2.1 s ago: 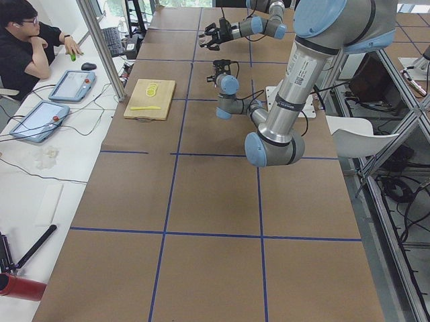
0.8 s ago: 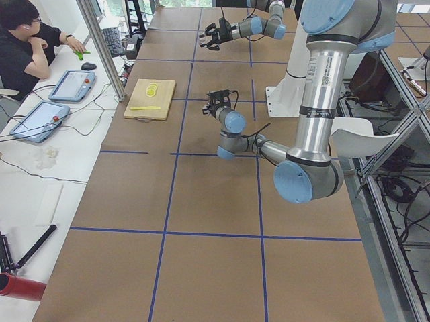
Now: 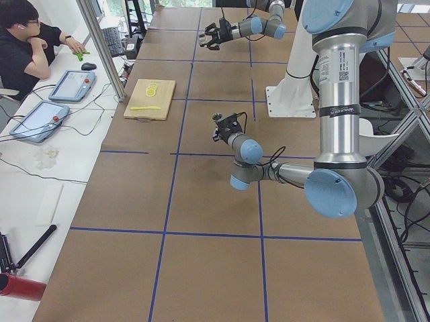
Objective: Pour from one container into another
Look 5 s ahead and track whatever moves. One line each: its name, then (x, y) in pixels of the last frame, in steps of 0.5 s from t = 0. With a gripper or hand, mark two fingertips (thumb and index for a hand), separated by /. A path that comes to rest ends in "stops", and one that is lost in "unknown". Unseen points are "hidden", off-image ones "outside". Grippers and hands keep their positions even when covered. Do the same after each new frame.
steel jigger: (218, 125) (217, 128) (216, 133) (215, 137) (215, 142) (215, 147) (216, 148) stops
human hand on the left: (36, 38)/(46, 44) (33, 37)/(37, 42) (28, 35)/(26, 39) (26, 33)/(22, 35) (27, 31)/(27, 29) (29, 29)/(31, 22) stops
human hand on the right: (75, 52)/(83, 53) (66, 47)/(71, 50) (53, 40)/(53, 45) (44, 35)/(40, 39) (38, 32)/(34, 33) (32, 29)/(27, 27) stops
robot's left gripper: (217, 127)/(221, 125) (212, 132)/(215, 130) (213, 137)/(216, 134) (213, 144)/(215, 141) (210, 152)/(212, 149) (211, 149)/(213, 145) (215, 149)/(216, 145) (215, 154)/(217, 151) (214, 154)/(216, 151) (216, 153)/(218, 150) (217, 152)/(219, 149)

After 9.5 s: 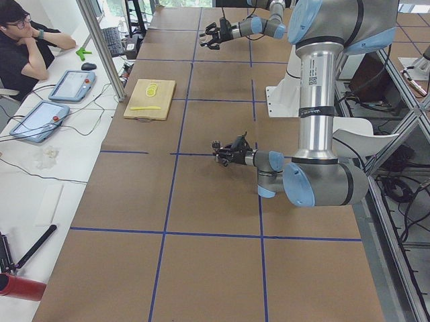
robot's left gripper: (214, 153)/(216, 151) (214, 154)/(216, 150) (213, 156)/(219, 147) (212, 154)/(220, 140) (210, 149)/(219, 135) (201, 142)/(212, 129) (175, 152)/(190, 141) (160, 154)/(176, 143) (159, 171)/(175, 160) (168, 209)/(182, 192) (178, 240)/(188, 218)

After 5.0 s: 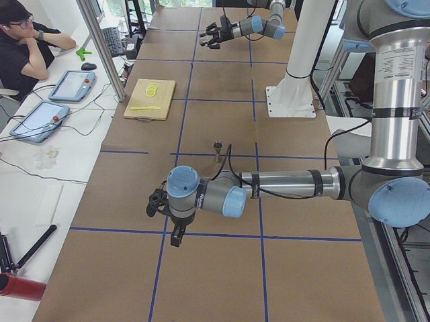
small clear glass cup: (203, 40) (205, 38) (207, 37) (209, 40) (211, 48) (214, 51) (216, 54) stops
robot's left gripper: (179, 241)/(188, 218) (183, 236)/(189, 212) (181, 236)/(188, 212) (180, 235)/(187, 211) stops
robot's right gripper: (201, 45)/(200, 37) (202, 43)/(201, 35) (206, 40)/(205, 33) (207, 44)/(207, 40) (209, 51)/(210, 47) (213, 58)/(214, 54) (215, 60)/(216, 56) (215, 61)/(216, 56) (216, 61)/(217, 54) (214, 57)/(216, 50) (213, 52)/(214, 45)

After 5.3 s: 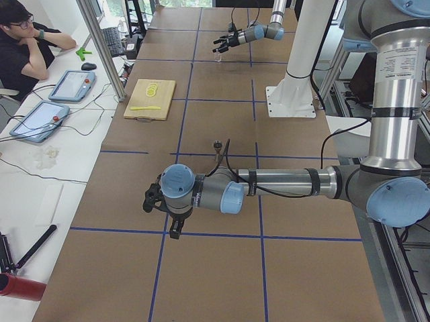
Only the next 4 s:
robot's right gripper: (208, 47)/(209, 39) (198, 36)/(199, 28) (200, 21)/(199, 12) (207, 4)/outside (217, 4)/outside (221, 8)/(220, 2) stops

